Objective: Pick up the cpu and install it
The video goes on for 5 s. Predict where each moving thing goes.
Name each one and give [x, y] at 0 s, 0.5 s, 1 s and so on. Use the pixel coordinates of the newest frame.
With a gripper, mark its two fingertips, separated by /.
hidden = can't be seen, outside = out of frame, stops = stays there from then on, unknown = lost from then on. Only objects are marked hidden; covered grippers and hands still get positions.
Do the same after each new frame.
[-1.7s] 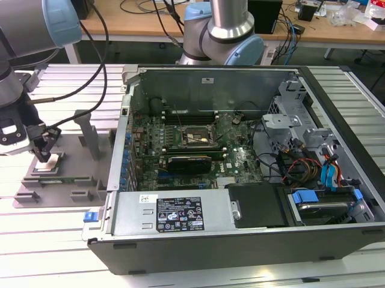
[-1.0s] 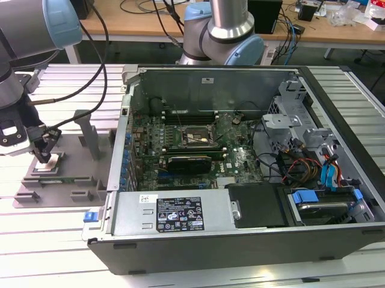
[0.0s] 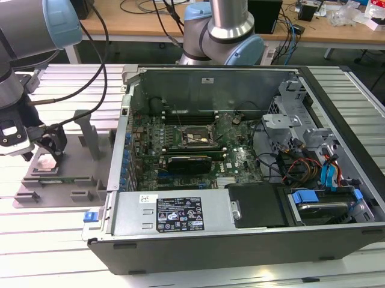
gripper: [62, 162]/[35, 162] [64, 164]/[37, 164] [65, 166]/[38, 165] [65, 166]/[39, 166] [66, 166]/[39, 167] [66, 166]/[39, 167] [64, 167]/[41, 167] stops

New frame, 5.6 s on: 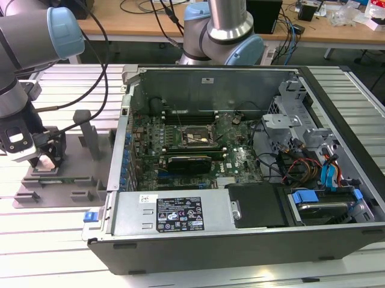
square silver CPU: [48, 161] [47, 161] [46, 161] [45, 159] [44, 158] [42, 157] [40, 154] [37, 151] [35, 148] [33, 145] [30, 141]
gripper: [61, 167]/[42, 168] [61, 167]/[42, 167] [61, 166]/[41, 167] [59, 164]/[40, 164] [57, 161]/[37, 161] [57, 160]/[37, 161] [57, 160]/[37, 160] [55, 158]/[35, 158] [53, 154]/[32, 154] [50, 149]/[28, 149] [47, 145]/[26, 146]

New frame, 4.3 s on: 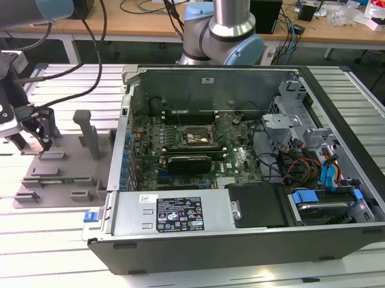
square silver CPU: [34, 146] [31, 143] [29, 139] [26, 136] [23, 132] [21, 128] [18, 124] [15, 121] [13, 117] [12, 114] [11, 111]
gripper: [51, 152]/[30, 152] [48, 147]/[26, 147] [46, 144]/[24, 144] [44, 140]/[22, 140] [42, 138]/[20, 138] [40, 134]/[17, 134] [38, 130]/[14, 130] [36, 126]/[12, 127] [33, 122]/[9, 122] stops

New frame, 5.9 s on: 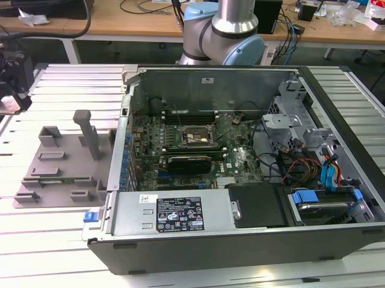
square silver CPU: [8, 106] [15, 105] [21, 105] [25, 105] [29, 105] [48, 105] [57, 104] [63, 104] [69, 104] [77, 104] [83, 104]
gripper: [29, 112]/[4, 112] [36, 112]/[11, 112] [42, 112]/[17, 112] [47, 112]/[22, 112] [50, 112]/[25, 112] [68, 111]/[43, 111] [76, 111]/[51, 111] [82, 111]/[58, 111] [88, 111]/[63, 111] [95, 111]/[70, 111] [101, 111]/[77, 111]

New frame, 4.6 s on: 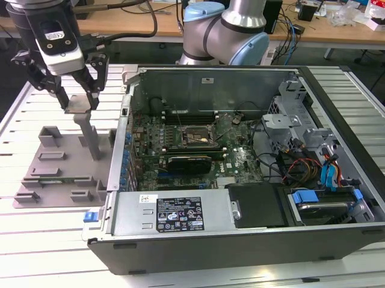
square silver CPU: [78, 104] [84, 104] [89, 104] [92, 103] [98, 102] [106, 102] [113, 102] [121, 101] [132, 101] [144, 101] [156, 101]
gripper: [97, 111]/[72, 111] [102, 111]/[78, 111] [108, 110]/[84, 110] [110, 108]/[86, 109] [114, 108]/[89, 108] [121, 108]/[96, 108] [130, 108]/[106, 108] [138, 107]/[114, 107] [148, 107]/[123, 107] [159, 107]/[136, 107] [168, 107]/[144, 107]

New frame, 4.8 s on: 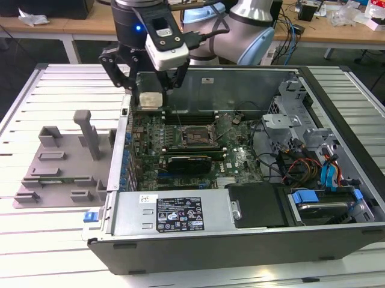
square silver CPU: [151, 101] [163, 101] [175, 101] [186, 101] [196, 101] [201, 102] [201, 106] [201, 108] [200, 110] [200, 112] [199, 114]
gripper: [165, 107]/[141, 107] [175, 106]/[151, 107] [186, 106]/[163, 106] [200, 106]/[176, 106] [212, 106]/[189, 106] [213, 106]/[190, 106] [213, 110]/[190, 110] [212, 113]/[190, 113] [211, 114]/[189, 114] [211, 116]/[189, 116] [210, 118]/[189, 118]

